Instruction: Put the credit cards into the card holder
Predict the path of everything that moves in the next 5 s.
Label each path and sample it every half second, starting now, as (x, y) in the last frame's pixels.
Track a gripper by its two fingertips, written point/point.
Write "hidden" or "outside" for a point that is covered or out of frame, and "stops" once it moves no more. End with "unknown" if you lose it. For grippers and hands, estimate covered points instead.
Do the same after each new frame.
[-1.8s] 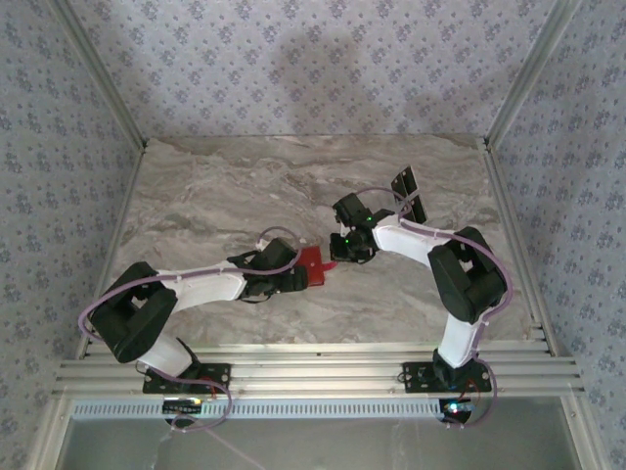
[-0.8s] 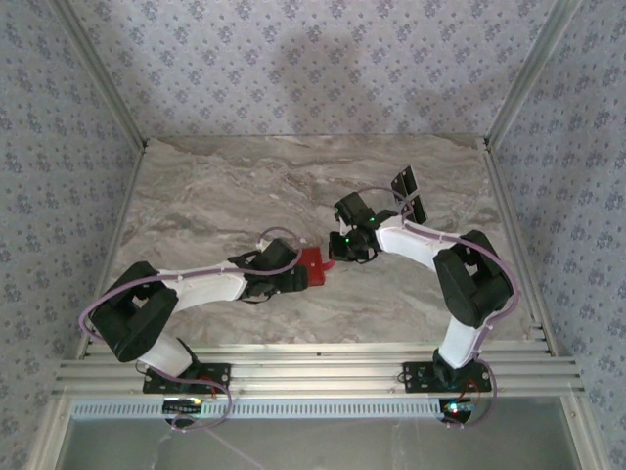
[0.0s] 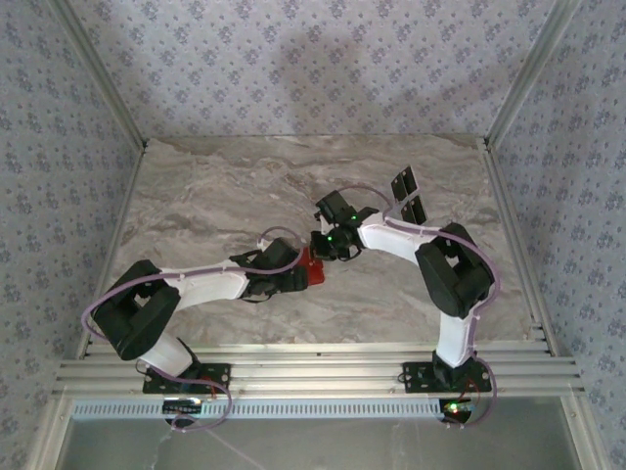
red card holder wallet: (310, 266) (309, 266) (309, 266) (307, 267) (305, 269) (302, 271) stops
robot's left gripper: (268, 283)/(299, 280) (268, 283)/(299, 280) (268, 283)/(299, 280) (268, 283)/(299, 280) (266, 283)/(297, 280) (234, 290)/(265, 279) (238, 287)/(269, 277) (251, 268)/(281, 260) (253, 275)/(283, 268) (256, 296)/(287, 290) (256, 295)/(287, 291)
robot's right gripper: (314, 256)/(314, 256) (311, 259)/(312, 259) (310, 260)/(310, 260) (307, 262)/(307, 262) stops

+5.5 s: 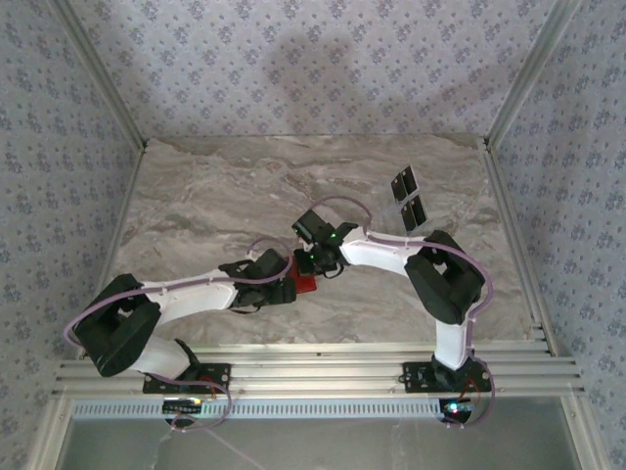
red card holder wallet: (300, 274) (300, 273) (299, 273) (298, 273) (298, 273) (297, 273) (295, 273) (291, 274) (287, 275) stops
robot's left gripper: (255, 295)/(287, 291) (255, 295)/(287, 291) (255, 296)/(287, 292) (255, 296)/(287, 292) (255, 296)/(287, 292) (255, 296)/(286, 292) (255, 296)/(286, 293) (254, 296)/(286, 294) (227, 285)/(256, 274) (205, 302)/(233, 284) (207, 302)/(234, 284)
robot's right gripper: (303, 270)/(303, 270) (302, 267)/(303, 267) (301, 267)/(302, 267) (301, 269)/(302, 269) (301, 268)/(301, 268) (299, 268)/(299, 267) (294, 268)/(294, 268) (290, 271)/(290, 271) stops

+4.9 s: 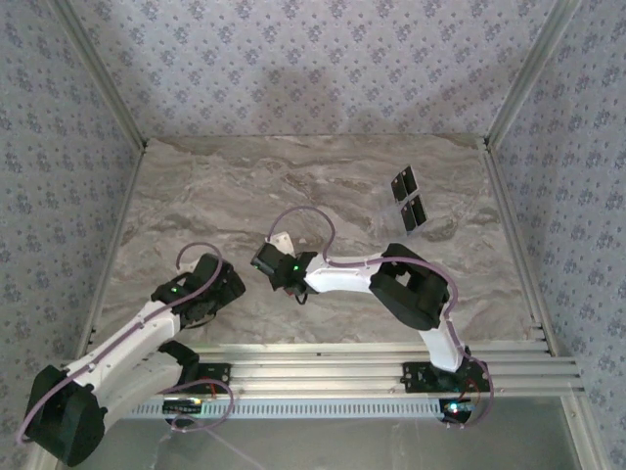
red card holder wallet: (285, 275) hidden hidden hidden hidden (287, 275) (287, 276) (290, 284) (296, 295) stops
robot's left gripper: (207, 303)/(234, 285) (206, 303)/(234, 285) (206, 303)/(234, 287) (217, 294)/(245, 279) (229, 283)/(257, 270) (228, 286)/(257, 274) (228, 286)/(256, 275) (229, 285)/(257, 276) (231, 281)/(259, 272) (247, 286)/(273, 273) (256, 288)/(281, 272)
robot's right gripper: (289, 274)/(289, 274) (287, 274)/(287, 273) (286, 274)/(286, 274) (285, 274)/(285, 273) (278, 276)/(286, 273) (276, 279)/(289, 272) (274, 281)/(289, 274) (275, 289)/(290, 282) (301, 289)/(316, 283) (305, 293)/(320, 285) (302, 288)/(308, 284)

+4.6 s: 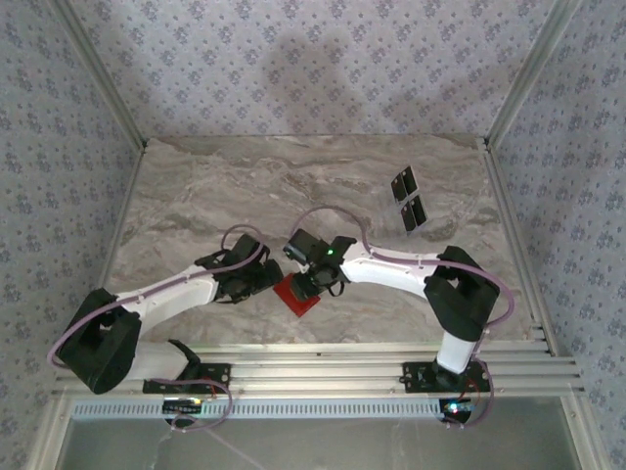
red card holder wallet: (296, 295) (296, 295) (297, 294) (303, 289) stops
robot's left gripper: (248, 289)/(275, 275) (256, 287)/(282, 272) (256, 285)/(283, 273) (264, 251)/(290, 238) (261, 274)/(287, 259) (260, 281)/(283, 269) (266, 284)/(285, 275) stops
robot's right gripper: (301, 291)/(316, 282) (305, 287)/(307, 286) (314, 274)/(315, 274) (320, 270)/(321, 269) (315, 274)/(316, 274) (313, 283)/(313, 283) (310, 280)/(310, 280) (309, 283)/(310, 282) stops

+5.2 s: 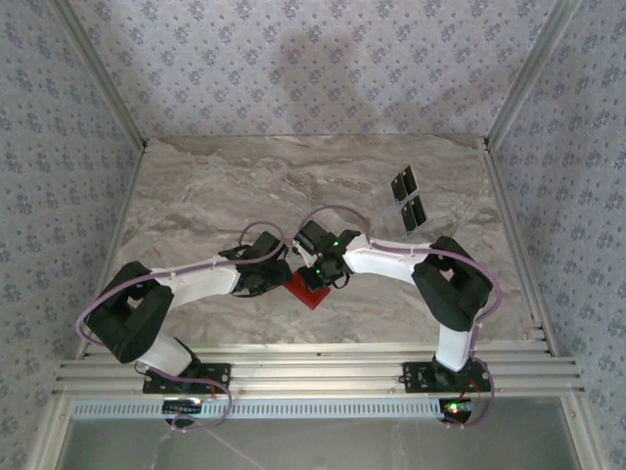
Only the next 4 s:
robot's left gripper: (266, 284)/(285, 276) (266, 285)/(285, 276) (266, 284)/(285, 276) (266, 283)/(286, 274) (242, 251)/(267, 235) (185, 211)/(222, 201) (164, 243)/(198, 236) (175, 230)/(208, 225) (176, 228)/(209, 224)
robot's right gripper: (309, 286)/(310, 285) (307, 287)/(307, 287) (309, 287)/(310, 287) (307, 284)/(308, 284) (281, 241)/(302, 242) (389, 183)/(424, 194) (437, 222)/(471, 233) (423, 226)/(457, 230) (420, 224)/(453, 227)

